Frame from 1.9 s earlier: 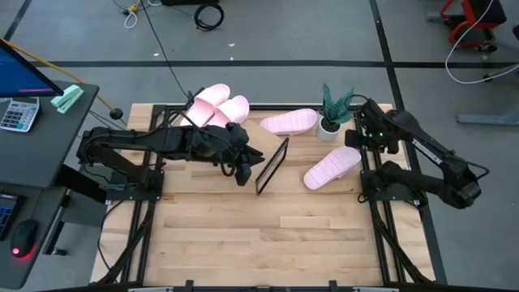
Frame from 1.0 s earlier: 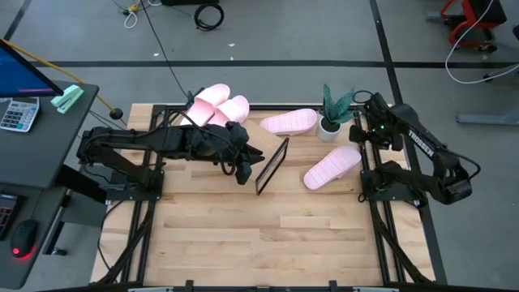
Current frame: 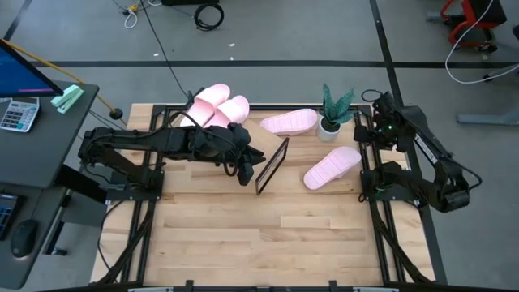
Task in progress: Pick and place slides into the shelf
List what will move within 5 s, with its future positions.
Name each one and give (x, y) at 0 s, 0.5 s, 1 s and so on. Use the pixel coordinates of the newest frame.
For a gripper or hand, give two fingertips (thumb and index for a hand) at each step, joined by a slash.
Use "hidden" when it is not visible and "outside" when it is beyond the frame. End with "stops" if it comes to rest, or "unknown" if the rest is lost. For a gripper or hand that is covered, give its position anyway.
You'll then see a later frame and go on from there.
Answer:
robot's right gripper: (364, 146)/(374, 148) (362, 156)/(370, 155) (331, 150)/(336, 146) (333, 178)/(333, 168) (334, 185)/(331, 168) (332, 184)/(329, 168) (339, 186)/(336, 168) (331, 183)/(329, 166) (332, 184)/(330, 168) (331, 178)/(330, 174) (328, 180)/(328, 176)

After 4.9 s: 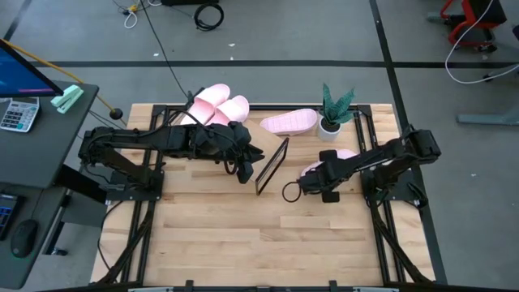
pink slide sandal: (329, 166) (323, 155) (319, 142) (323, 128) (296, 120) (262, 125) (234, 132) (231, 135) stops
robot's left gripper: (262, 152)/(264, 156) (262, 152)/(264, 156) (259, 151)/(261, 156) (255, 147)/(256, 151) (246, 132)/(248, 136) (232, 120)/(234, 124) (226, 119)/(228, 123) stops
robot's right gripper: (327, 179)/(327, 174) (326, 173)/(328, 170) (320, 145)/(323, 143) (334, 124)/(334, 123) (307, 120)/(307, 119) (262, 120)/(263, 120) (240, 125)/(242, 126) (237, 129)/(238, 131) stops

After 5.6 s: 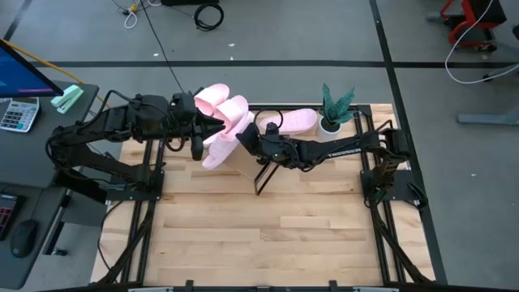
pink slide sandal: (229, 140) (228, 143) (227, 146) (228, 149) (230, 149) (232, 149) (232, 149) (232, 149) (236, 149) stops
robot's right gripper: (236, 137)/(237, 139) (234, 139)/(238, 144) (233, 141)/(238, 143) (236, 144)/(242, 145) (237, 141)/(243, 142) (239, 142)/(246, 141) (240, 142)/(247, 140) (242, 143)/(249, 140) (244, 142)/(253, 137) (244, 144)/(256, 136) (249, 136)/(262, 128)

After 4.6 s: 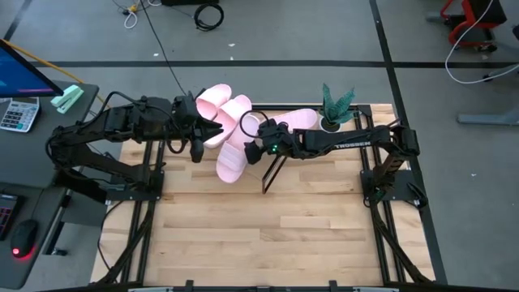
robot's right gripper: (244, 143)/(257, 135) (249, 136)/(262, 128) (249, 150)/(257, 141) (253, 154)/(253, 154) (249, 160)/(249, 160) (245, 157)/(245, 157) (245, 153)/(245, 153) (244, 152)/(244, 152) (243, 154)/(244, 152) (245, 151)/(249, 145) (274, 125)/(278, 119)

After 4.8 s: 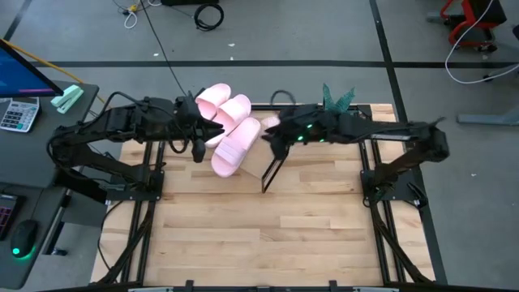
human hand: outside outside outside (334, 278)/(337, 260) (329, 275)/(333, 258) (321, 271)/(326, 254) (321, 278)/(325, 259) (323, 285)/(328, 265) (325, 287)/(331, 266) (327, 288)/(333, 265) (329, 288)/(334, 265)
robot's left gripper: (223, 127)/(225, 131) (247, 123)/(249, 127) (258, 105)/(260, 107) (258, 104)/(261, 106) (255, 96)/(257, 99) (250, 87)/(252, 89) (249, 87)/(252, 89) (249, 87)/(252, 89) (248, 90)/(250, 93) stops
robot's right gripper: (259, 138)/(263, 132) (294, 100)/(298, 95) (306, 72)/(310, 70) (293, 56)/(295, 53) (287, 69)/(289, 64) (286, 79)/(289, 73) (288, 95)/(291, 87) (291, 105)/(292, 93) (288, 106)/(289, 92) (294, 116)/(294, 103) (297, 119)/(298, 105)

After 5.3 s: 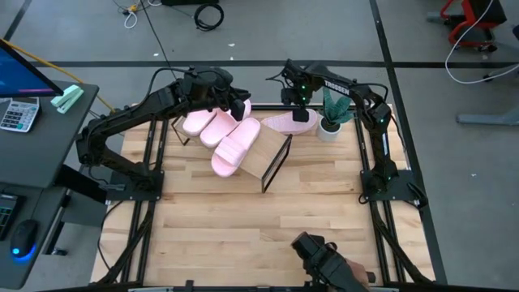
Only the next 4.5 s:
pink slide sandal: (289, 122) (289, 122) (291, 124) (290, 121) (287, 115) (283, 113) (281, 119) (282, 124) stops
human hand: (328, 287)/(333, 263) (329, 287)/(334, 264) (327, 288)/(330, 267) (325, 286)/(328, 266) (323, 281)/(326, 262) (320, 281)/(323, 262) (319, 286)/(322, 268) (320, 288)/(324, 270) (321, 288)/(324, 272) (319, 290)/(322, 275)
robot's right gripper: (296, 118)/(297, 105) (297, 120)/(297, 107) (297, 126)/(297, 114) (297, 121)/(297, 118) (293, 112)/(293, 112) (293, 101)/(293, 100) (287, 113)/(287, 113) (291, 120)/(291, 117) (292, 126)/(293, 117) (294, 133)/(294, 124)

